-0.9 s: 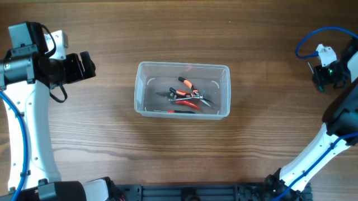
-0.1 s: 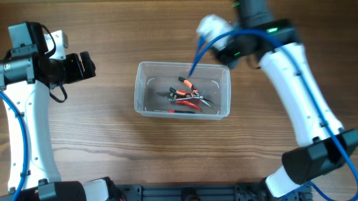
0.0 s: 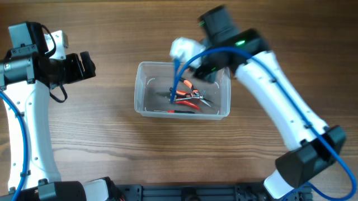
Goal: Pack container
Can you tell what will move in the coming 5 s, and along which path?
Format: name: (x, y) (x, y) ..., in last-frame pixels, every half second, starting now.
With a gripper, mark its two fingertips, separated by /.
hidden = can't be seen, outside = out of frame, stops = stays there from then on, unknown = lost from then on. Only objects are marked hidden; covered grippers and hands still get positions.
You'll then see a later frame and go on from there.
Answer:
robot's left gripper: (65, 75)/(94, 67) (65, 75)/(94, 67) (65, 75)/(94, 67) (65, 75)/(94, 67) (82, 42)/(114, 44) (87, 25)/(120, 33) (84, 79)/(118, 84) (90, 90)/(122, 95) stops
robot's right gripper: (189, 71)/(190, 68) (163, 82)/(163, 80) (177, 80)/(177, 78) (180, 87)/(185, 69) (205, 21)/(234, 6) (262, 13)/(298, 9) (270, 100)/(305, 101) (267, 110)/(300, 111) (267, 110)/(301, 111) (261, 96)/(295, 95) (250, 104)/(281, 100)

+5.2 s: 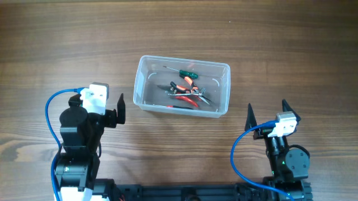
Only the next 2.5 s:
robot's left gripper: (89, 90)/(121, 95) (89, 98)/(121, 102) (94, 105)/(126, 109) (100, 106)/(129, 108) stops

